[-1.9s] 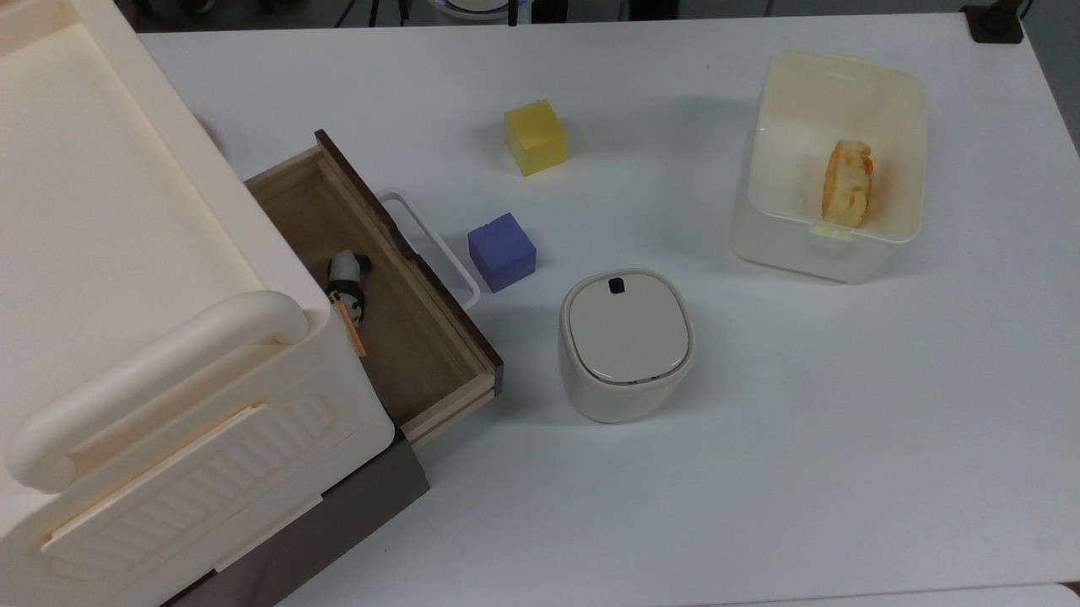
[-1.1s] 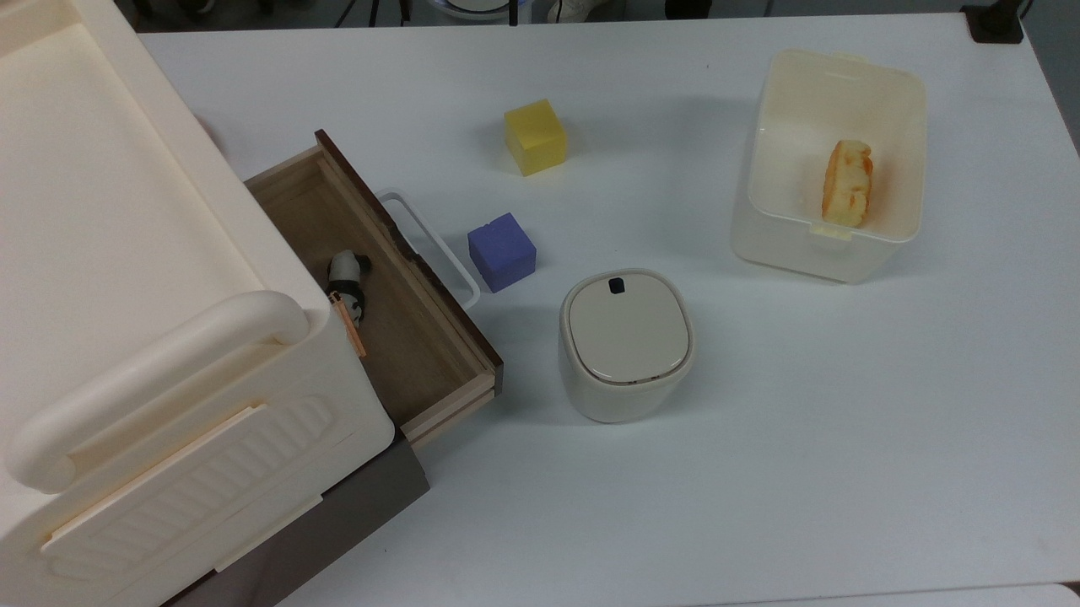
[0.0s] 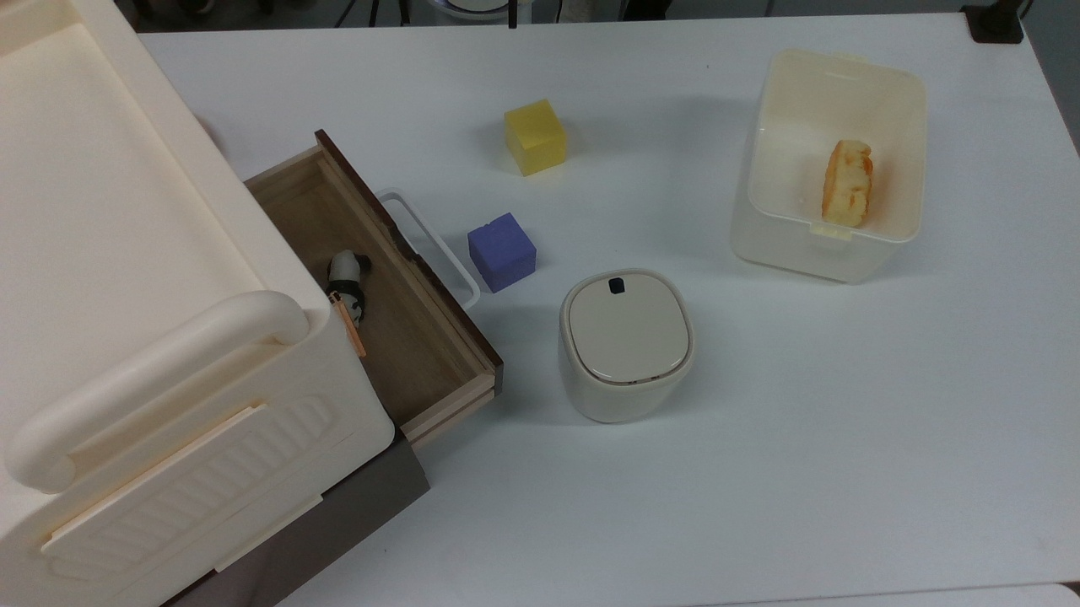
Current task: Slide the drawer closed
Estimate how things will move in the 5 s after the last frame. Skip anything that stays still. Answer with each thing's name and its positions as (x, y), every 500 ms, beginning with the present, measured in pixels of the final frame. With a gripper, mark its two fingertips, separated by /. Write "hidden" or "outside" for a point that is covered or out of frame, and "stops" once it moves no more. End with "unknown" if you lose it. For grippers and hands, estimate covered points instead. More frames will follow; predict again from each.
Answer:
gripper: (411, 16)/(509, 21) (411, 18)/(508, 22) (406, 18)/(504, 23) (401, 27)/(497, 30) (393, 68)/(483, 72) (399, 91)/(486, 83) (424, 97)/(506, 83) (425, 118)/(503, 97) (440, 121)/(486, 109) (475, 110)/(476, 110) (498, 160)/(498, 161)

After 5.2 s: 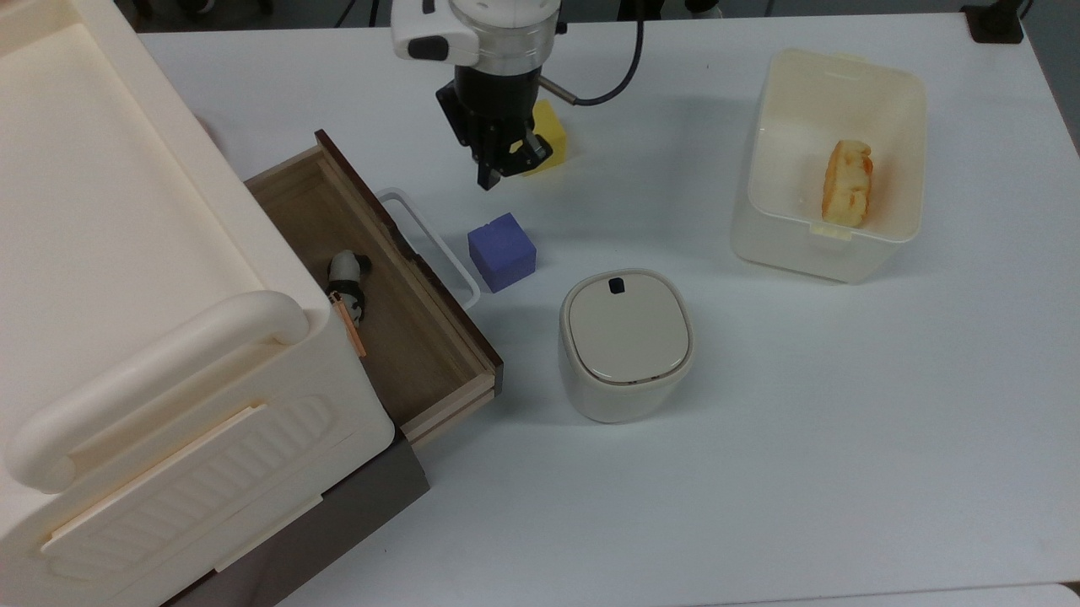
wooden drawer with white handle: (361, 297) (361, 297) (360, 297) (355, 300) (341, 309) (313, 325) (289, 340) (272, 354) stops
gripper: (491, 180)/(491, 181) (456, 199)/(456, 200) (449, 206)/(449, 207) (432, 219)/(433, 220) (410, 227)/(411, 228) (379, 232)/(379, 233) (341, 233)/(341, 233) (309, 240)/(309, 241) (309, 242)/(310, 243) (350, 250)/(351, 250) (410, 236)/(415, 240)

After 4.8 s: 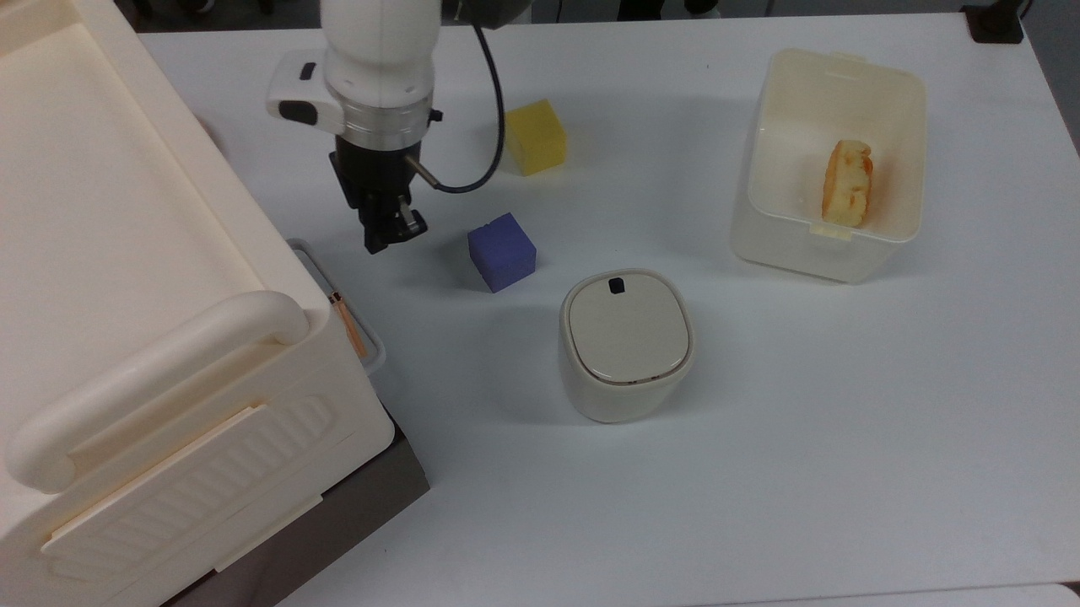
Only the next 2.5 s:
gripper: (376, 247)/(376, 247) (450, 196)/(481, 216) (498, 119)/(580, 137) (501, 69)/(587, 59) (465, 41)/(560, 36) (462, 44)/(556, 39)

